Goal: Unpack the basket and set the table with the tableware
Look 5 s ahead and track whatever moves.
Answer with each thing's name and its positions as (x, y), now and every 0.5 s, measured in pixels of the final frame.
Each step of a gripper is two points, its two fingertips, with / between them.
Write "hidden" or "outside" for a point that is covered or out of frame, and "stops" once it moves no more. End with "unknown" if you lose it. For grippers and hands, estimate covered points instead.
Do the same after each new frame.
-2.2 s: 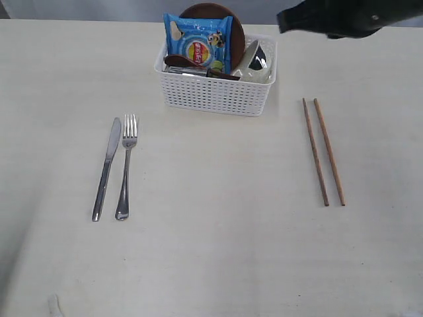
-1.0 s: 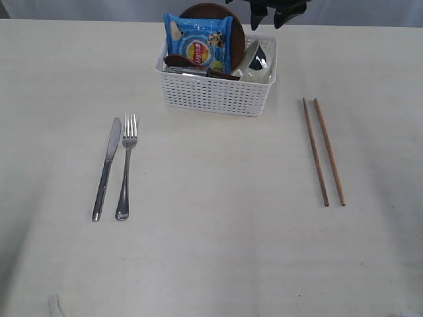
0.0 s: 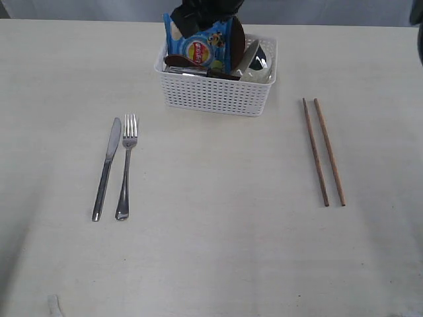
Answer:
dark wooden spoon: (200, 68) (200, 68) (200, 66) (247, 79) (327, 104) (370, 129) (364, 144) stops
white bowl: (252, 67) (252, 67) (251, 67) (250, 69) (248, 70) (247, 71) (247, 71) (247, 71) (244, 69) (237, 63) (248, 46)
blue chip bag: (198, 46) (198, 46) (198, 45) (198, 45) (198, 47) (198, 48) (198, 48) (198, 48) (190, 47) (171, 44) (158, 46)
steel cup: (187, 79) (187, 79) (186, 79) (185, 80) (183, 81) (182, 82) (182, 82) (182, 82) (182, 86) (181, 95) (180, 100)
white plastic basket: (216, 75) (216, 75) (215, 76) (214, 77) (212, 79) (211, 79) (211, 79) (211, 79) (211, 81) (210, 86) (209, 88)
round brown plate: (210, 38) (210, 38) (210, 38) (209, 40) (208, 41) (208, 42) (208, 42) (208, 42) (200, 38) (182, 29) (171, 24)
robot's right gripper: (181, 36)/(198, 26) (174, 61)/(188, 51) (175, 62)/(185, 55) (174, 10)/(176, 9) outside (357, 116)/(359, 117) (344, 109)/(372, 119) outside/(309, 8) (232, 25)/(261, 30) (245, 67)/(265, 68) (282, 5)/(286, 5)

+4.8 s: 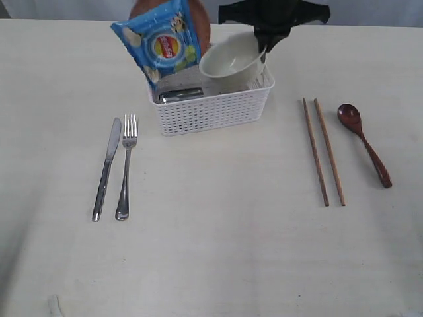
white bowl: (233, 60) (270, 26) (249, 4) (199, 55) (189, 158) (185, 183) (181, 193) (178, 195) (176, 191) stops
blue chip bag: (160, 43) (155, 51) stops
robot's right gripper: (262, 48)/(265, 48) outside outside (221, 58)/(224, 59) (218, 165)/(220, 165) (213, 165)/(216, 165) (205, 162)/(223, 160) outside (140, 44)/(169, 38) (111, 66)/(132, 37) (132, 88)/(146, 60)

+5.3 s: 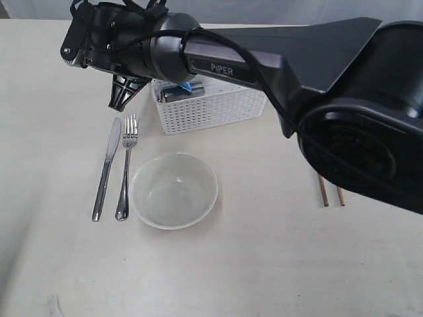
blue chip bag: (154, 53) (241, 43) (327, 34) (382, 55) (388, 109) stops
robot's right gripper: (147, 65)/(148, 64) outside outside (377, 51)/(377, 51) (356, 54)/(394, 53) (209, 34)/(229, 39) (196, 69)/(216, 74) (190, 67)/(209, 73) (211, 52)/(233, 56) (198, 85)/(219, 87) (188, 89)/(207, 92)

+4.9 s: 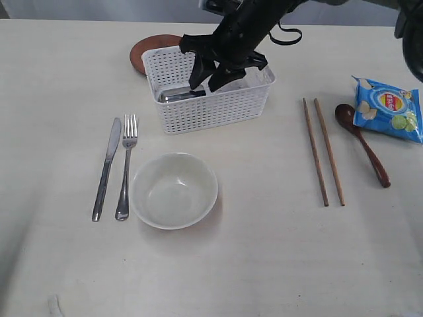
steel cup: (182, 99) (185, 93) (196, 65) (131, 44) (123, 63) (143, 68) (130, 82) stops
white plastic basket: (209, 86) (207, 85) (206, 85) (206, 85) (219, 83) (237, 79) stops
robot's right gripper: (189, 85)/(209, 88) (174, 83)/(179, 84) (196, 45)/(199, 45) (102, 38)/(105, 36) (126, 80)/(128, 78) (119, 80)/(122, 78) (116, 93)/(118, 91) (100, 82)/(113, 70) (150, 12)/(151, 11) outside outside

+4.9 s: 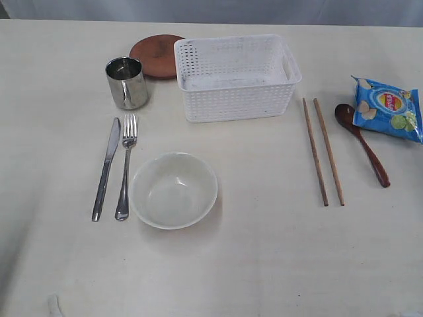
white plastic basket: (237, 79) (237, 79) (237, 79) (237, 79) (251, 60) (265, 40) (282, 31) (303, 37) (325, 42) (333, 44) (333, 44)
robot's right gripper: outside (343, 75)/(343, 75) (382, 50)/(382, 50) (311, 21)/(331, 26) (277, 29)/(296, 32) (282, 54)/(284, 54) outside (371, 17)/(373, 18) (374, 23)/(378, 24) outside outside

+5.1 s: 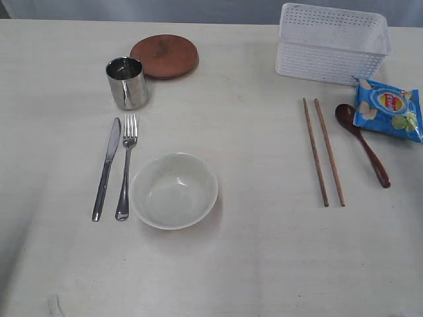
round brown plate: (164, 56) (164, 56) (164, 56) (164, 56) (164, 56) (163, 56) (161, 56) (169, 45) (178, 33) (186, 22) (294, 7)
robot's right gripper: outside (178, 40)/(196, 48) (180, 49)/(197, 60) (181, 55)/(197, 67) (181, 48)/(197, 61) (178, 48)/(193, 61) (178, 48)/(193, 60) (175, 55)/(187, 66) (188, 58)/(190, 60) (218, 17)/(220, 19) outside

